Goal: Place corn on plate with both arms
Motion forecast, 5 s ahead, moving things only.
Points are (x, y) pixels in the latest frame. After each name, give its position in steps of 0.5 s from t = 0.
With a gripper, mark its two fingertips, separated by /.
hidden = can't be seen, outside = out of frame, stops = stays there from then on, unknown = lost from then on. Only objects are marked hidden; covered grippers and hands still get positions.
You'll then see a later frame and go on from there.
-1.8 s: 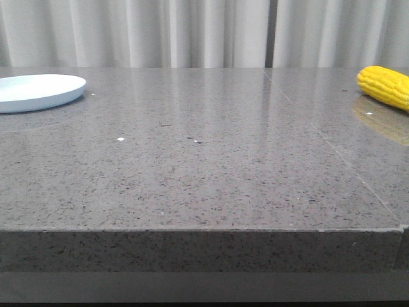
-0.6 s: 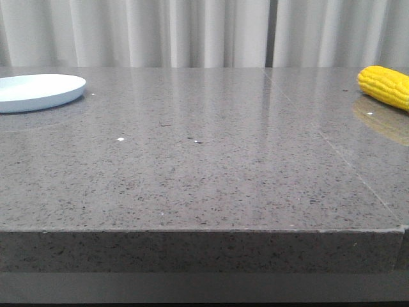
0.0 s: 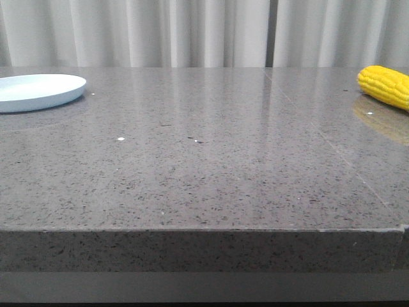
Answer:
light blue plate: (29, 93) (29, 93) (29, 93) (29, 93) (29, 93) (29, 93) (31, 92) (58, 71) (111, 55) (169, 93) (201, 125)
left gripper: outside outside outside outside outside outside outside outside (60, 47)/(47, 50) (124, 80)/(111, 85) (158, 99)/(138, 105)

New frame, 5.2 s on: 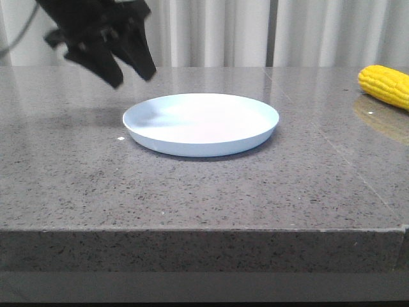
yellow corn cob: (390, 88) (390, 88) (390, 88) (390, 88) (390, 88) (390, 88) (390, 88) (365, 53) (322, 20) (230, 37) (197, 95)
right gripper: outside outside outside outside outside (406, 38)/(408, 35) (376, 86)/(408, 79) (339, 67)/(377, 58) (293, 37)/(330, 28) (202, 56)/(240, 46) (173, 107)/(214, 96)

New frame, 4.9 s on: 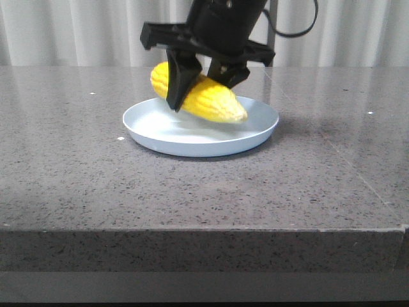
yellow corn cob: (197, 93) (192, 103) stops
right gripper: (174, 111)/(213, 98) (164, 83)/(219, 83) outside outside outside outside outside outside outside outside outside

